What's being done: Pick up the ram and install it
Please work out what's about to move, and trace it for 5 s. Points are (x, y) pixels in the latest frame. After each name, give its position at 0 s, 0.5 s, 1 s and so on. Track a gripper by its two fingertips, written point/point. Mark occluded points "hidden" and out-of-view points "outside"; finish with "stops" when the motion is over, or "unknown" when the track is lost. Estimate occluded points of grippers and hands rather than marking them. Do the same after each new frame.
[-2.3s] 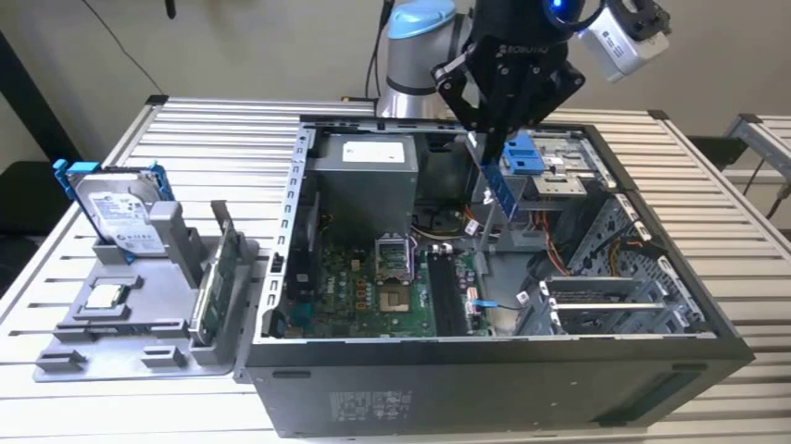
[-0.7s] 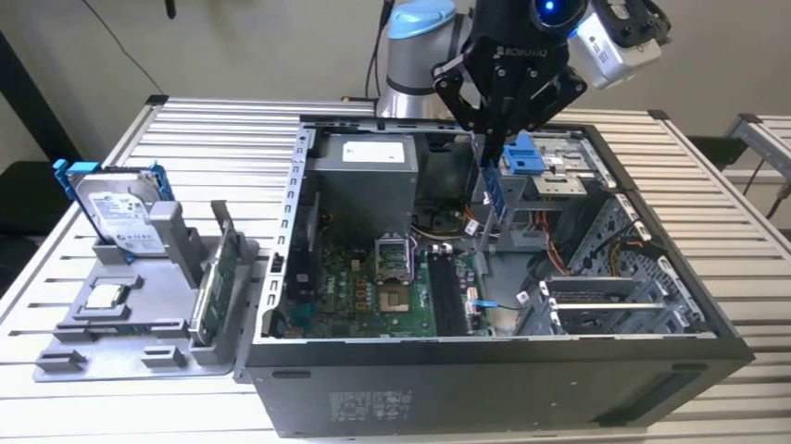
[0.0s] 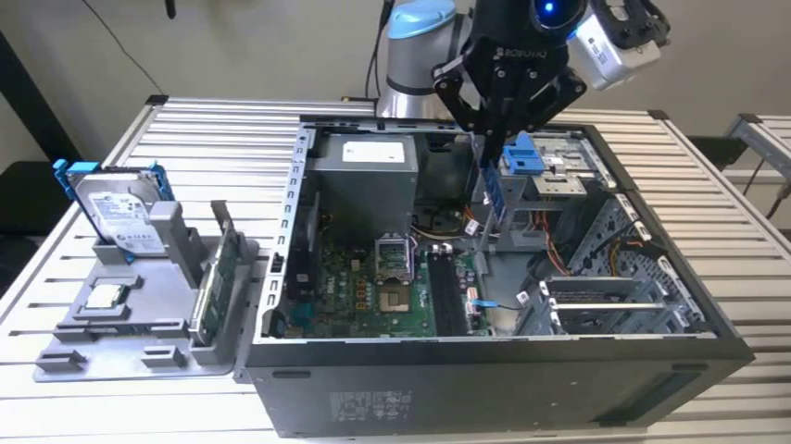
blue RAM stick: (492, 183) (490, 186) (489, 189) (489, 192) (488, 195) (488, 198) (487, 201) stops
gripper: (488, 164)/(484, 164) (488, 166)/(484, 166) (487, 169)/(483, 169) (486, 172)/(482, 172) (486, 175)/(482, 175) (487, 178)/(483, 178) (487, 182)/(483, 182) stops

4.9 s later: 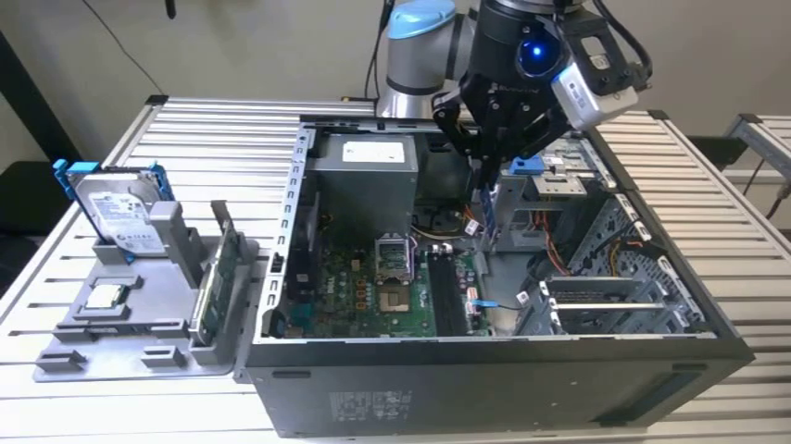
blue RAM stick: (487, 203) (486, 207) (484, 211) (483, 215) (482, 220) (481, 224) (480, 229) (479, 232) (478, 235) (477, 239) (476, 242)
gripper: (486, 186)/(482, 186) (485, 188)/(481, 187) (484, 191)/(480, 191) (483, 195)/(479, 195) (482, 199)/(478, 199) (481, 203)/(477, 203) (479, 207)/(476, 207) (478, 211)/(475, 211) (478, 213)/(474, 213) (476, 217)/(473, 217) (476, 220)/(472, 220)

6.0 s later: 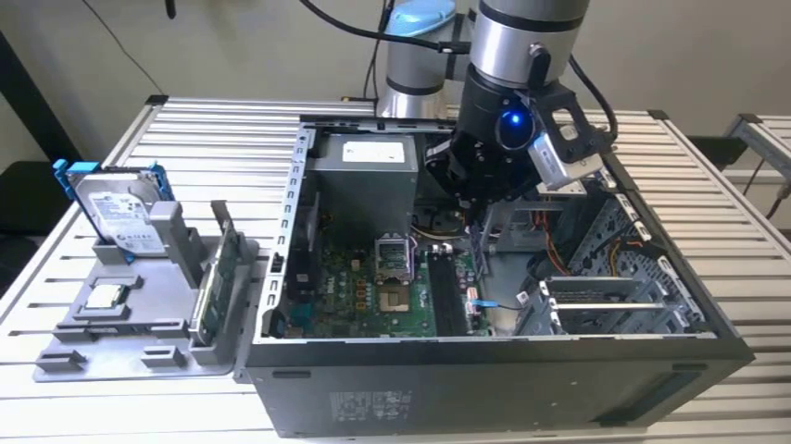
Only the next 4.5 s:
blue RAM stick: (476, 244) (475, 248) (474, 251) (473, 255) (471, 260) (470, 265) (468, 270) stops
gripper: (475, 222)/(472, 222) (476, 223)/(472, 223) (476, 225)/(472, 225) (474, 230)/(471, 230) (473, 235)/(469, 235) (472, 240)/(468, 240) (470, 244)/(467, 244) stops

